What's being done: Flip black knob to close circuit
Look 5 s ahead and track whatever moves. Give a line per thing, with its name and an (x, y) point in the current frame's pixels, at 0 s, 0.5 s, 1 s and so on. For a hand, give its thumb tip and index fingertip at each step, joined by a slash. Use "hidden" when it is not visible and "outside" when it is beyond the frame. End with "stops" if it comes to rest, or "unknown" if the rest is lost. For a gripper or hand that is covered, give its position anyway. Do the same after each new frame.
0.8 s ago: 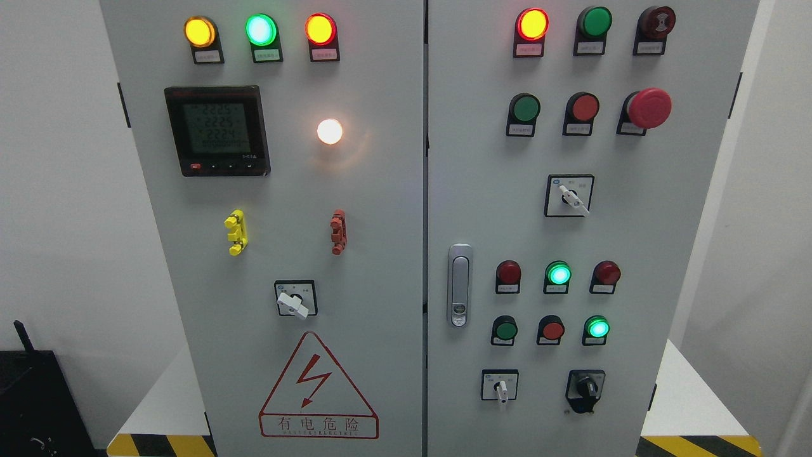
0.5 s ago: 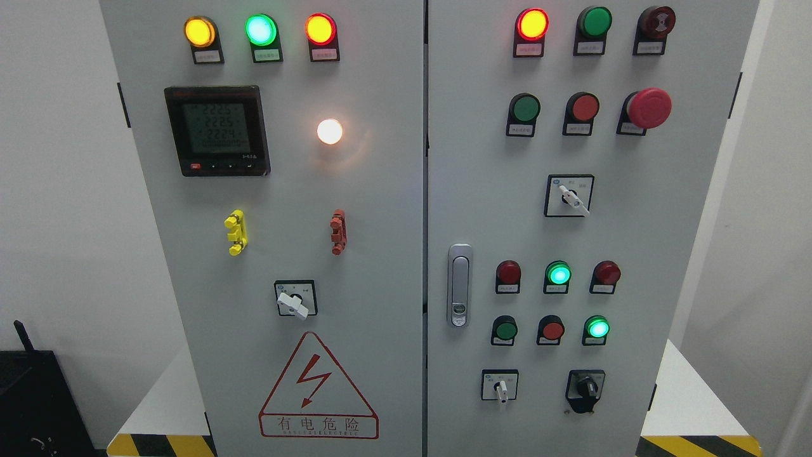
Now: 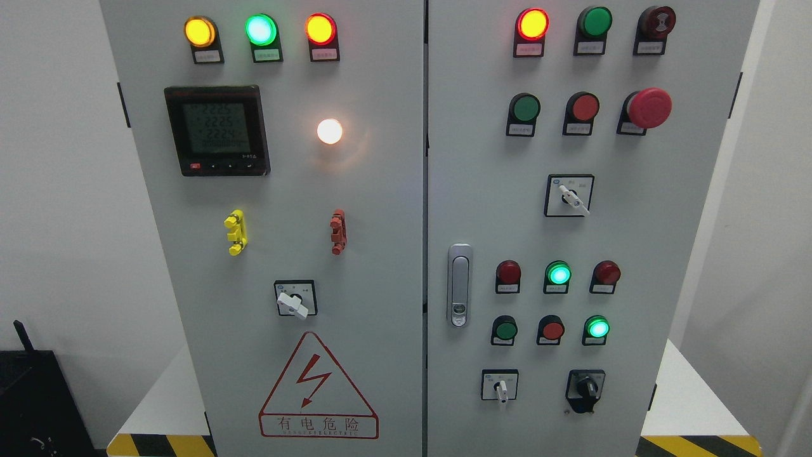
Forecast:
right robot hand: outside outside outside outside outside outside outside (577, 448)/(629, 452) (571, 430)/(623, 445) (568, 416)/(619, 440) (567, 412)/(618, 438)

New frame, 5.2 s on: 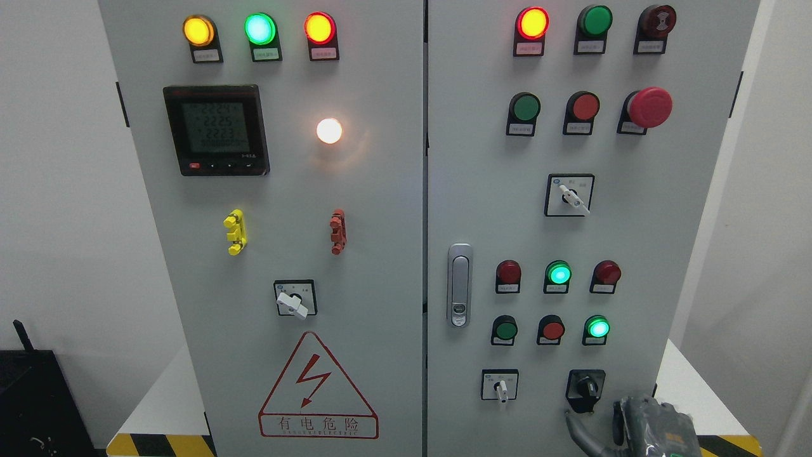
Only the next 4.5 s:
right robot hand: (567, 411)/(618, 438) (569, 408)/(621, 435) (575, 406)/(624, 431) (581, 406)/(630, 430) (591, 408)/(639, 430) (594, 406)/(644, 430) (588, 410)/(636, 435) (581, 420)/(623, 444) (582, 438)/(609, 454) outside

